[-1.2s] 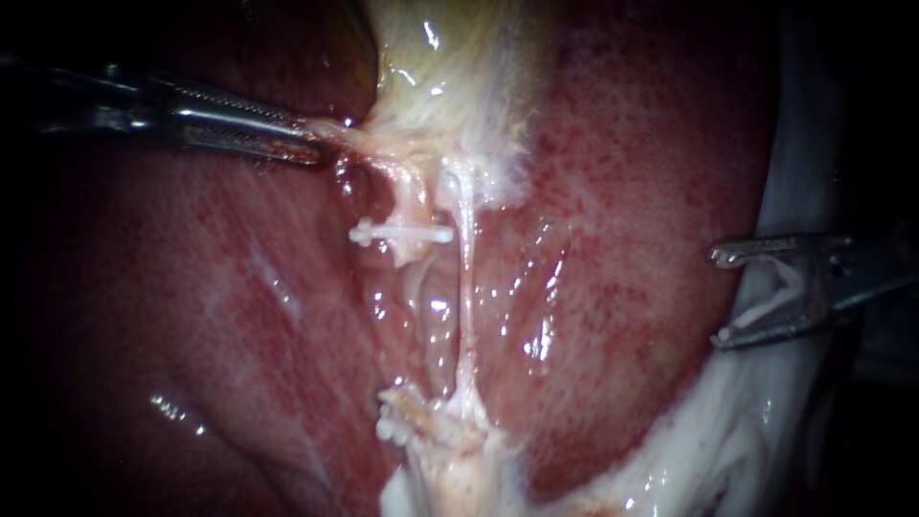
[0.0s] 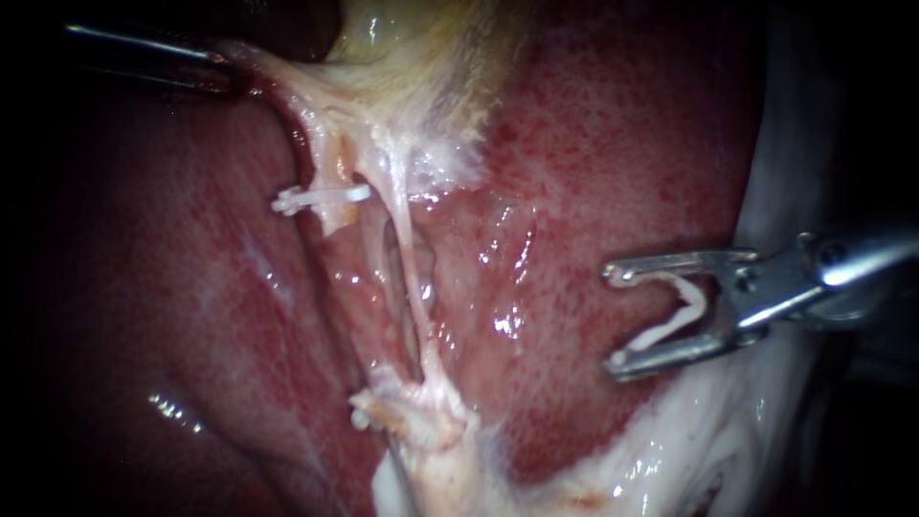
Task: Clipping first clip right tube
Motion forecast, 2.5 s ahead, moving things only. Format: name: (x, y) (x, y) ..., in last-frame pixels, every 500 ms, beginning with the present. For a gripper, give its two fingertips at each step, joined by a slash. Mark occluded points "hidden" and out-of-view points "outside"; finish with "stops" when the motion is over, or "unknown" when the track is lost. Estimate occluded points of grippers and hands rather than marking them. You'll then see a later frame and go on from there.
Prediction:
white surgical clip: (666, 312) (545, 322) (481, 340) (448, 359) (432, 381) (421, 389)
right gripper: (606, 273)/(609, 369) (488, 287)/(480, 376) (428, 312)/(420, 391) (391, 335)/(393, 410) (370, 361)/(377, 434) (358, 387)/(364, 426)

